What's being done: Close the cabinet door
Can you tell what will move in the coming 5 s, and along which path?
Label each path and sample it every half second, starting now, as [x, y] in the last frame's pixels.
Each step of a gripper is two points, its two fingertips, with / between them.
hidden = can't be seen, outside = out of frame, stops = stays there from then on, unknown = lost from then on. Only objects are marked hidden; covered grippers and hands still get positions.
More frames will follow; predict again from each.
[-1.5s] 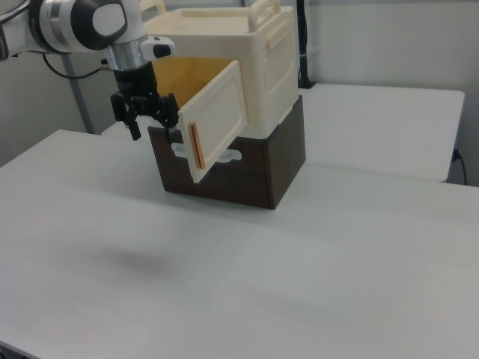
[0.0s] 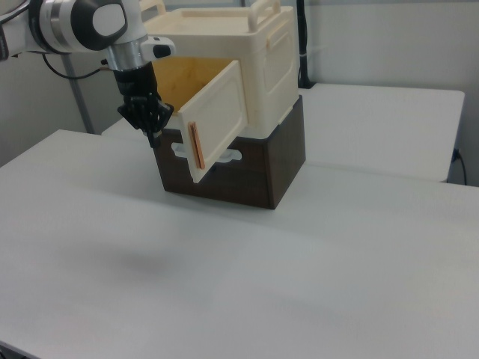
cream cabinet door: [216, 120] [216, 120] [216, 120] [216, 120] [210, 110] [203, 99] [197, 90] stops
gripper: [157, 147]/[156, 147] [152, 119]/[152, 119] [143, 73]/[142, 73] [198, 88]/[198, 88] [209, 108]/[209, 107] [153, 93]/[153, 93] [161, 96]/[161, 96] [163, 136]/[162, 136] [162, 152]/[153, 151] [171, 145]/[140, 143] unknown

